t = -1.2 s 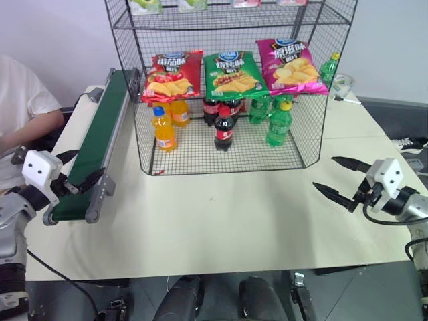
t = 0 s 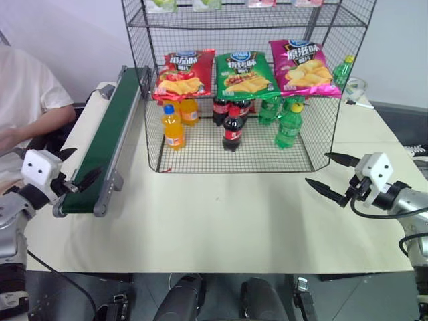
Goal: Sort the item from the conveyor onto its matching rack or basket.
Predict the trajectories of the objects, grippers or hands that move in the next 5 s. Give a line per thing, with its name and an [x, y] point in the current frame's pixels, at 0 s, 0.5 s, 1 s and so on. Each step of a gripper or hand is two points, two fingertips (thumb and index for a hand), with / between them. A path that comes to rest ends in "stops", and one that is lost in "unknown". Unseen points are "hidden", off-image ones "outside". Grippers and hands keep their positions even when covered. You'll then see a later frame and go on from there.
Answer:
red chip bag: [185, 75] [183, 75] [140, 63] [87, 49] [61, 57] [101, 72] [123, 85] [118, 97] [111, 111] [104, 128] [96, 146]
left gripper: [77, 148]/[102, 167] [76, 151]/[102, 169] [79, 152]/[105, 170] [83, 154]/[109, 172] [83, 159]/[109, 178] [80, 164]/[106, 182] [68, 172]/[96, 190] [44, 190]/[75, 208] [33, 208]/[60, 228] [38, 207]/[64, 227] [42, 206]/[67, 225]
right gripper: [324, 154]/[305, 178] [321, 158]/[303, 183] [319, 159]/[303, 185] [319, 159]/[302, 186] [317, 159]/[301, 187] [311, 159]/[296, 188] [287, 166]/[275, 196] [251, 175]/[245, 205] [245, 176]/[240, 206] stops
hand on the left: outside outside outside [32, 8]/[37, 13] [32, 23]/[39, 25] [60, 58]/[70, 55] [78, 79]/[89, 72] outside outside outside outside
hand on the right: outside outside outside [2, 148]/[3, 167] [1, 151]/[2, 168] [1, 153]/[2, 169] [1, 149]/[1, 164] [1, 142]/[1, 156] outside outside outside

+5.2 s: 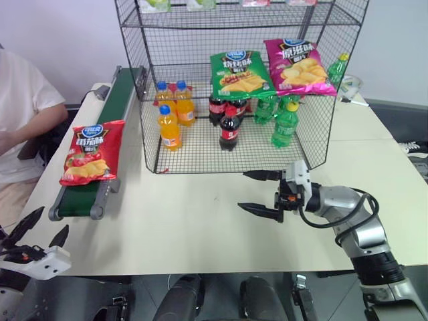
red chip bag: [93, 152] [84, 178] [76, 203] [98, 169] [124, 131] [150, 93] [167, 66] [169, 66] [168, 73] [164, 75] [164, 75]
left gripper: [44, 206]/[68, 225] [47, 203]/[69, 222] [51, 201]/[72, 221] [82, 167]/[95, 185] [110, 125]/[118, 142] [146, 88]/[148, 101] [161, 57]/[164, 72] [163, 62]/[170, 75] [163, 75]/[174, 87] [161, 79]/[178, 95] [158, 87]/[178, 108]
right gripper: [243, 173]/[237, 204] [243, 174]/[237, 203] [243, 174]/[237, 203] [256, 159]/[244, 186] [271, 140]/[251, 165] [284, 126]/[257, 148] [280, 128]/[254, 151] [277, 131]/[251, 154] [273, 134]/[249, 157] [271, 135]/[247, 159] [270, 134]/[245, 158]

